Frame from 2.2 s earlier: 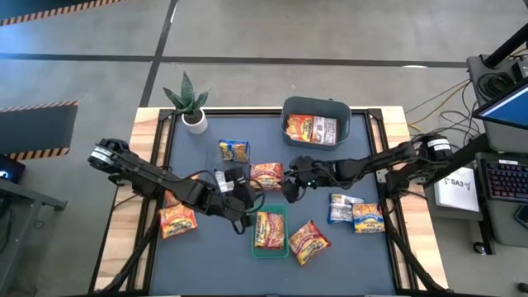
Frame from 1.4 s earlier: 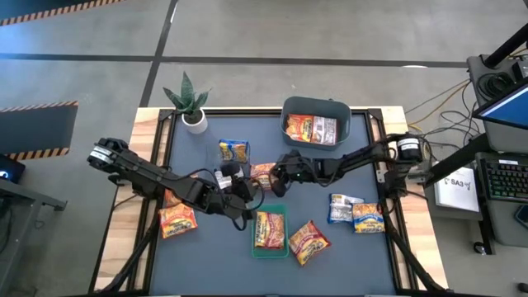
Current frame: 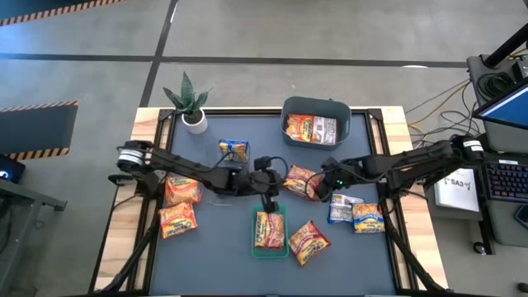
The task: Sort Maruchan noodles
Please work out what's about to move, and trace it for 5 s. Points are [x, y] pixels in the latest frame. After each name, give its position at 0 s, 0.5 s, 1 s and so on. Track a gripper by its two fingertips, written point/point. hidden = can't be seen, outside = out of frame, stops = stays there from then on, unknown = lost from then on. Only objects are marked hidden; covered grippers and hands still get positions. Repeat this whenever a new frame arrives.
robot's left gripper: [286, 183]/[287, 185] [293, 179]/[294, 182] [293, 180]/[294, 182] [292, 179]/[292, 181] [295, 178]/[295, 180] [289, 178]/[289, 180] [288, 181]/[288, 183] [287, 181]/[288, 183] [290, 170]/[291, 172] [286, 183]/[286, 186] [284, 195]/[284, 198]
robot's right gripper: [320, 183]/[320, 183] [314, 176]/[314, 175] [321, 179]/[322, 179] [319, 182]/[326, 178] [317, 181]/[326, 176] [314, 181]/[323, 177] [308, 183]/[316, 179] [301, 183]/[307, 180] [301, 181]/[304, 179] [299, 177]/[301, 175] [300, 177]/[302, 175]

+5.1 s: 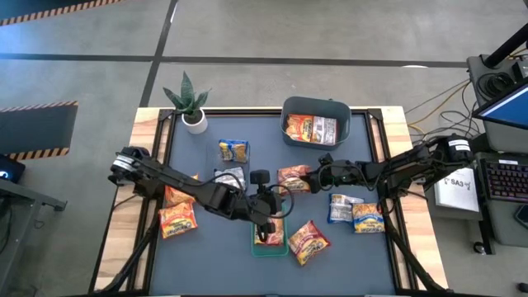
dark red noodle packet: [294, 179] [294, 179] [294, 177] [283, 191] [276, 206] [270, 218] [268, 213] [268, 207] stops
robot's left gripper: [284, 196]/[284, 198] [284, 195]/[284, 197] [273, 197]/[274, 199] [257, 194]/[258, 196] [254, 208]/[254, 211] [250, 208]/[251, 210] [250, 208]/[251, 210] [250, 208]/[251, 210] [250, 208]/[251, 210] [245, 207]/[246, 210] [204, 217]/[206, 218]
robot's right gripper: [300, 177]/[302, 175] [301, 175]/[301, 175] [296, 173]/[296, 173] [287, 186]/[287, 186] [279, 201]/[279, 201] [271, 211]/[271, 211] [267, 209]/[267, 209] [268, 199]/[268, 198] [267, 200]/[266, 193] [274, 195]/[273, 184] [290, 188]/[288, 177]

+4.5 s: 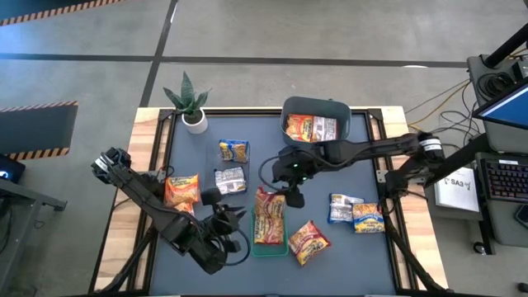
orange noodle packet: [177, 220] [177, 220] [177, 220] [177, 220] [177, 220] [180, 219] [191, 224] [202, 228] [211, 231] stops
robot's left gripper: [245, 207]/[246, 210] [204, 217]/[206, 218] [192, 238]/[193, 240] [189, 230]/[192, 237] [192, 220]/[194, 228] [194, 227]/[195, 228] [210, 241]/[210, 241] [215, 231]/[215, 231] stops
robot's right gripper: [274, 195]/[273, 184] [290, 188]/[288, 177] [297, 189]/[295, 178] [297, 189]/[295, 178] [297, 189]/[295, 178] [297, 189]/[295, 178] [297, 189]/[295, 178] [290, 193]/[287, 182] [260, 205]/[256, 194] [239, 218]/[233, 209] [228, 227]/[220, 215]

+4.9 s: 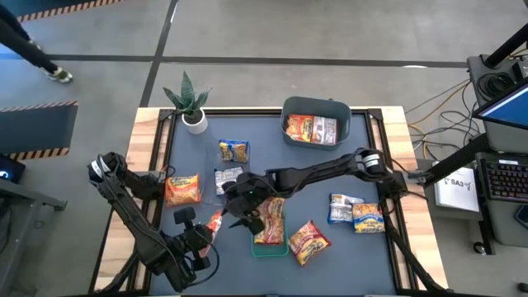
orange noodle packet: [210, 233] [210, 234] [210, 235] [211, 235] [215, 239] [225, 230] [253, 193] [288, 142] [303, 121] [302, 119] [303, 115]
robot's left gripper: [212, 231]/[212, 231] [213, 231]/[213, 231] [214, 232]/[214, 232] [213, 229]/[214, 233] [206, 220]/[209, 232] [205, 217]/[209, 229] stops
robot's right gripper: [229, 226]/[222, 215] [221, 233]/[211, 219] [219, 236]/[211, 226] [218, 233]/[215, 229] [224, 235]/[221, 231] [233, 230]/[228, 226] [256, 181]/[252, 176] [301, 101]/[303, 96] [309, 108]/[311, 104] [308, 108]/[310, 103] [300, 119]/[304, 111]

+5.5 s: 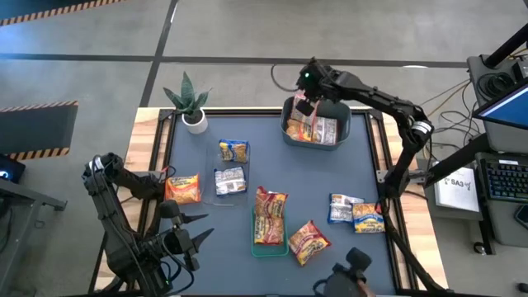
orange noodle packet: [304, 109] [304, 110] [305, 108] [302, 114] [299, 121] [298, 124] stops
robot's left gripper: [209, 215]/[213, 227] [209, 214]/[214, 227] [209, 214]/[214, 227] [210, 215]/[214, 227] [210, 215]/[215, 227] [210, 215]/[215, 227] [211, 214]/[216, 226] [213, 213]/[218, 225] [215, 215]/[220, 227] [207, 207]/[213, 213] [191, 205]/[193, 209]
robot's right gripper: [309, 91]/[309, 91] [307, 97]/[307, 97] [306, 95]/[306, 95] [306, 97]/[306, 97] [300, 118]/[300, 118] [294, 122]/[295, 122] [299, 134]/[299, 133] [300, 137]/[301, 137] [303, 127]/[303, 127] [309, 134]/[310, 134] [313, 137]/[313, 137]

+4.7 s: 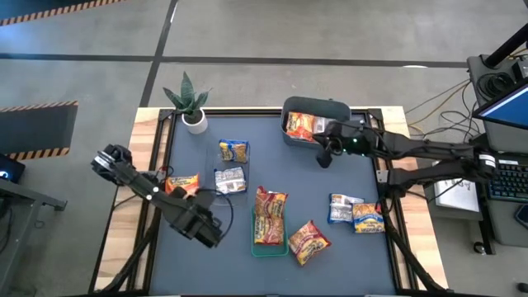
orange noodle packet: [182, 190] [182, 190] [182, 189] [182, 188] [184, 190] [187, 199] [187, 202] [192, 215] [200, 234] stops
blue noodle packet: [233, 151] [233, 151] [233, 151] [233, 151] [231, 150] [226, 165] stops
robot's left gripper: [198, 206]/[203, 210] [186, 199]/[187, 202] [193, 193]/[196, 202] [194, 192]/[197, 201] [193, 205]/[193, 205] [198, 218]/[198, 218] [192, 208]/[192, 208] [199, 224]/[199, 224] [202, 243]/[202, 243] [189, 232]/[192, 236] [187, 223]/[191, 231]

